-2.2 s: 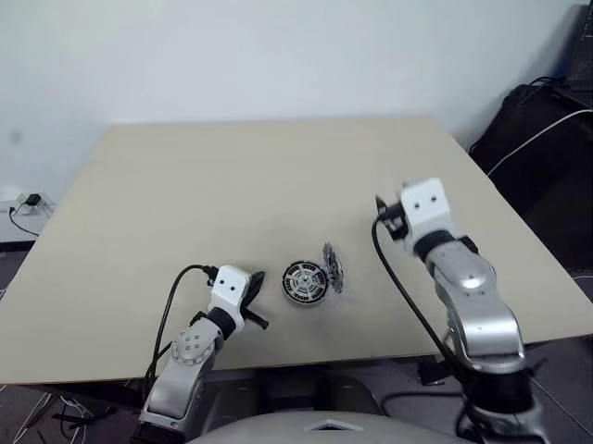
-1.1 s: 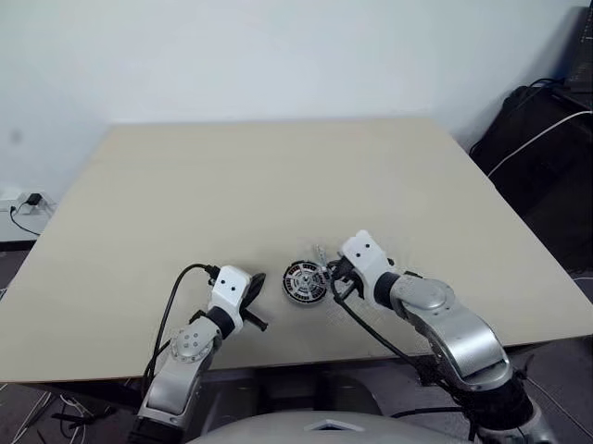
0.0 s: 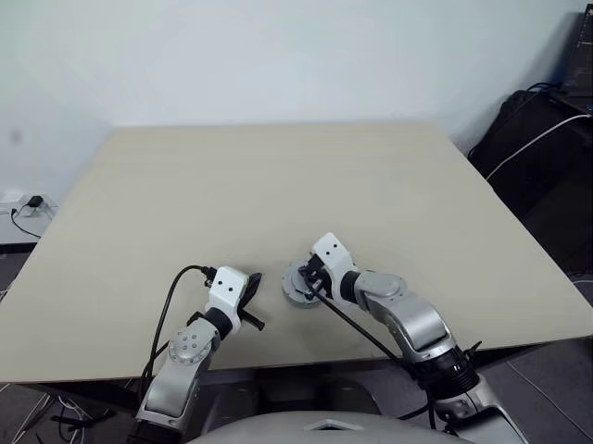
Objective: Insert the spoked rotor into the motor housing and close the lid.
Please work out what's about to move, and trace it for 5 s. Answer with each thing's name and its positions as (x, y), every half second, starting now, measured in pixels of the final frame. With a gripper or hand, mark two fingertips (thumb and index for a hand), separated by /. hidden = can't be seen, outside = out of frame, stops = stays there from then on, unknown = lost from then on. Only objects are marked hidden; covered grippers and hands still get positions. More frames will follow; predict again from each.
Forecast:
right gripper: (298, 271)/(302, 267) (300, 272)/(311, 260) (300, 271)/(321, 250) (299, 271)/(324, 243) (298, 272)/(323, 244) (300, 272)/(324, 244) (306, 269)/(330, 240) (306, 272)/(329, 244) (303, 279)/(325, 252) (301, 286)/(321, 260) (296, 285)/(317, 260)
human hand: outside outside outside (322, 237)/(319, 234) (282, 272)/(279, 268) (294, 254)/(296, 247) (339, 220)/(336, 214) outside outside outside outside

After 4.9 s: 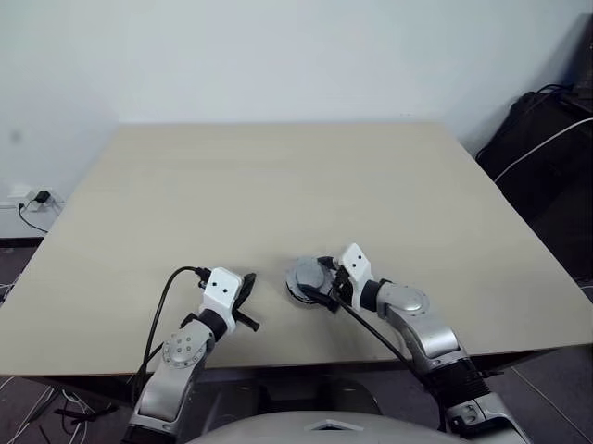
round gray motor housing with hinged lid: (309, 282) (309, 283) (309, 283) (310, 283) (310, 284) (309, 284) (312, 286) (321, 290) (328, 293) stops
left gripper: (252, 273)/(256, 275) (250, 274)/(254, 276) (250, 274)/(254, 276) (256, 266)/(260, 268) (263, 257)/(267, 259) (291, 254)/(295, 257) (299, 270)/(301, 273) (305, 277)/(307, 280) (302, 294)/(303, 297) (297, 284)/(299, 287) (299, 276)/(300, 278)
right gripper: (296, 284)/(317, 259) (296, 289)/(316, 263) (297, 288)/(314, 265) (298, 288)/(315, 265) (299, 289)/(315, 265) (298, 290)/(315, 265) (301, 291)/(320, 268) (315, 300)/(338, 275) (335, 282)/(359, 271) (328, 284)/(353, 273) (334, 285)/(359, 280)

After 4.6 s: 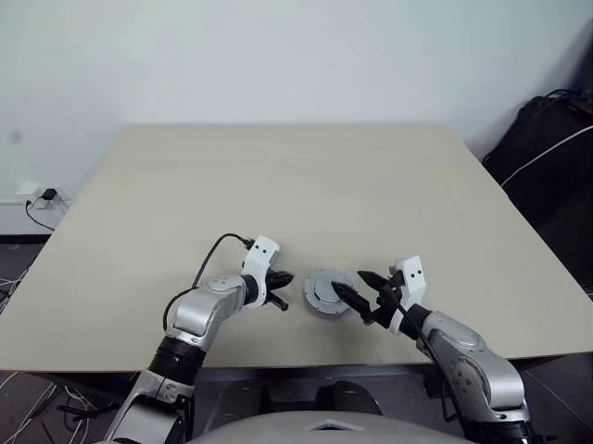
round gray motor housing with hinged lid: (328, 293) (329, 294) (331, 295) (331, 295) (330, 295) (326, 293) (322, 287) (314, 268) (301, 237) (287, 258) (290, 260)
left gripper: (292, 274)/(294, 277) (300, 276)/(302, 279) (309, 278)/(310, 281) (308, 279)/(310, 282) (307, 279)/(309, 282) (305, 279)/(307, 282) (290, 271)/(292, 275) (270, 255)/(271, 260) (279, 246)/(278, 255) (287, 244)/(281, 266) (286, 248)/(281, 266)
right gripper: (331, 282)/(358, 272) (335, 286)/(360, 282) (339, 290)/(362, 292) (335, 290)/(348, 300) (333, 295)/(342, 308) (337, 295)/(343, 309) (334, 291)/(340, 305) (328, 271)/(333, 286) (316, 241)/(322, 255) (304, 260)/(311, 275) (308, 262)/(316, 275)

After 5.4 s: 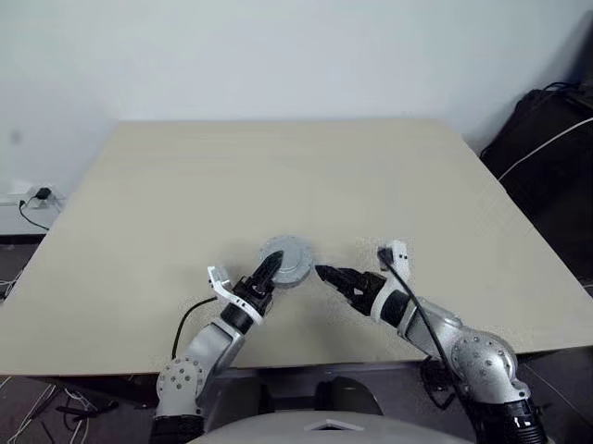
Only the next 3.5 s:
round gray motor housing with hinged lid: (286, 262) (258, 236) (258, 217) (253, 222) (242, 234) (250, 231) stops
left gripper: (283, 250)/(278, 267) (257, 226)/(255, 242) (257, 206)/(255, 222) (252, 206)/(251, 228) (240, 228)/(236, 249) (181, 264)/(221, 264) (191, 246)/(231, 250) (194, 251)/(233, 256)
right gripper: (315, 265)/(323, 274) (330, 271)/(362, 260) (333, 269)/(368, 260) (335, 269)/(371, 261) (337, 279)/(373, 272) (351, 274)/(388, 269) (354, 265)/(392, 260) (347, 270)/(385, 265)

